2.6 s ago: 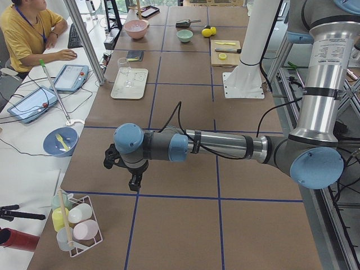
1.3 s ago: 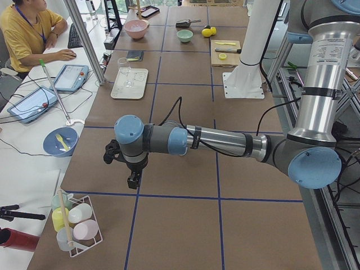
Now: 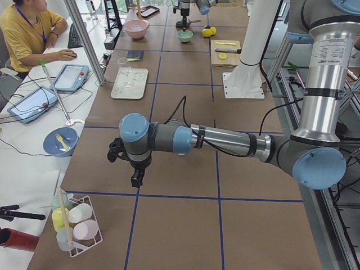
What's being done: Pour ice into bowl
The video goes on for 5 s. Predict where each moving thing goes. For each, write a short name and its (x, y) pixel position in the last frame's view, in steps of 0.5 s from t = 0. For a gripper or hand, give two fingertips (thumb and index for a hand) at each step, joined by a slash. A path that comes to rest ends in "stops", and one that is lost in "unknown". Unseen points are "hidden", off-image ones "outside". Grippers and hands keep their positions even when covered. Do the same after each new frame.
green bowl: (184, 36) (184, 36) (184, 36) (183, 35) (179, 45) (177, 62) (174, 79) (175, 84) (176, 90) (177, 94) (177, 94)
hand on the left: (47, 44)/(48, 48) (47, 44)/(48, 48) (47, 44)/(48, 48) (47, 44)/(48, 48) (47, 44)/(48, 48) (47, 44)/(48, 48) (47, 44)/(48, 48) (43, 32)/(44, 32) (40, 19)/(40, 16) (37, 8)/(36, 3) (37, 7)/(35, 1)
robot's left gripper: (140, 184)/(148, 164) (140, 184)/(147, 164) (140, 182)/(147, 163) (139, 181)/(147, 161) (138, 177)/(146, 158) (137, 174)/(145, 156) (134, 174)/(144, 156) (132, 177)/(142, 159) (134, 171)/(146, 155) (147, 150)/(157, 137) (160, 145)/(167, 131)
robot's right gripper: (185, 33)/(185, 29) (185, 36)/(185, 32) (185, 36)/(185, 35) (184, 34)/(185, 34) (180, 41)/(180, 41) (179, 61)/(180, 61) (180, 82)/(181, 82) (183, 91)/(183, 91) (182, 88)/(187, 85) (177, 57)/(184, 55) (176, 52)/(184, 51)

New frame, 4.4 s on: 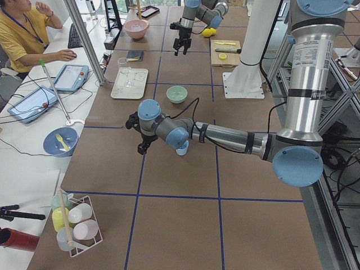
robot's left gripper: (145, 153)/(156, 140) (158, 145)/(166, 132) (168, 145)/(175, 131) (172, 145)/(177, 131) (177, 147)/(181, 134) (184, 147)/(187, 134) (188, 149)/(191, 136) (188, 150)/(191, 137) (185, 153)/(188, 140) (180, 154)/(182, 141) (176, 156)/(178, 143)
robot's right gripper: (177, 59)/(185, 57) (176, 52)/(184, 51) (176, 53)/(184, 51) (176, 53)/(183, 51) (175, 52)/(182, 51) (175, 52)/(182, 51) (175, 51)/(182, 50) stops

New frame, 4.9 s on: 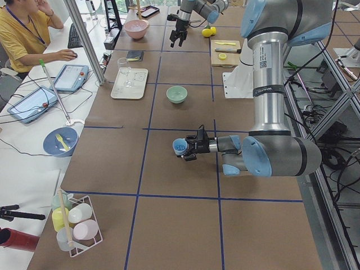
light blue cup: (180, 147) (179, 147) (177, 144) (177, 135) (176, 118) (176, 101) (175, 91) (174, 89) (173, 89) (176, 89) (179, 89)
hand on the left: (38, 7)/(37, 1) (38, 7)/(37, 1) (38, 7)/(37, 1) (38, 7)/(37, 1) (39, 7)/(37, 1) (39, 7)/(38, 1) (41, 6)/(40, 1) (43, 4)/(42, 0) (43, 7)/(42, 3) (45, 19)/(45, 14) (47, 32)/(46, 32)
robot's left gripper: (177, 155)/(179, 142) (174, 156)/(176, 144) (173, 154)/(174, 145) (171, 140)/(174, 132) (167, 116)/(171, 111) (168, 99)/(173, 97) (170, 92)/(175, 91) (169, 86)/(173, 90) (168, 83)/(170, 93) (171, 85)/(171, 96) (174, 84)/(174, 95)
robot's right gripper: (173, 50)/(180, 48) (173, 50)/(180, 49) (173, 49)/(180, 48) (173, 48)/(180, 48) (172, 45)/(179, 44) (170, 42)/(177, 41) (168, 41)/(175, 39) stops

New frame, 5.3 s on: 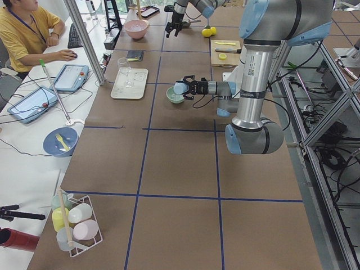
light blue cup: (181, 88) (182, 85) (183, 83) (182, 83) (182, 86) (182, 97) (180, 102) (177, 108) (170, 107) (151, 94) (137, 93)
robot's left gripper: (176, 83)/(176, 93) (178, 84)/(178, 93) (179, 79)/(179, 87) (179, 78)/(179, 85) (178, 83)/(179, 88) (178, 95)/(179, 98) (177, 109)/(178, 111) (176, 112)/(177, 115) (168, 105)/(168, 111) (147, 87)/(146, 97) (126, 79)/(128, 90)

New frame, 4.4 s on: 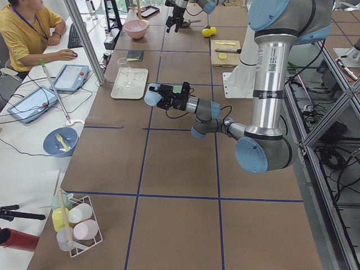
light blue cup: (153, 94) (139, 93) (130, 96) (136, 112) (144, 124) (154, 133) (166, 142) (173, 146) (178, 147) (180, 148) (181, 150)
robot's left gripper: (150, 90)/(150, 99) (129, 79)/(130, 90) (123, 89)/(129, 97) (129, 111)/(137, 110) (134, 132)/(140, 124) (149, 141)/(153, 132) (163, 147)/(166, 137) (168, 154)/(170, 144) (174, 153)/(176, 144) (175, 156)/(177, 146) (177, 157)/(178, 147)

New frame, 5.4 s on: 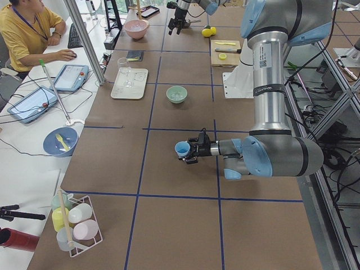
robot's left gripper: (178, 158)/(180, 146) (180, 157)/(183, 144) (184, 158)/(188, 146) (193, 162)/(200, 151) (184, 167)/(194, 158) (163, 165)/(174, 157) (142, 155)/(154, 146) (135, 146)/(146, 134) (136, 147)/(147, 133) (137, 147)/(147, 134) (138, 149)/(148, 135)
robot's right gripper: (171, 37)/(178, 36) (171, 37)/(178, 36) (171, 37)/(178, 36) (171, 37)/(178, 36) (172, 37)/(179, 37) (174, 43)/(180, 42) (176, 55)/(182, 53) (179, 76)/(184, 72) (178, 91)/(184, 85) (179, 94)/(183, 90) (180, 88)/(180, 88)

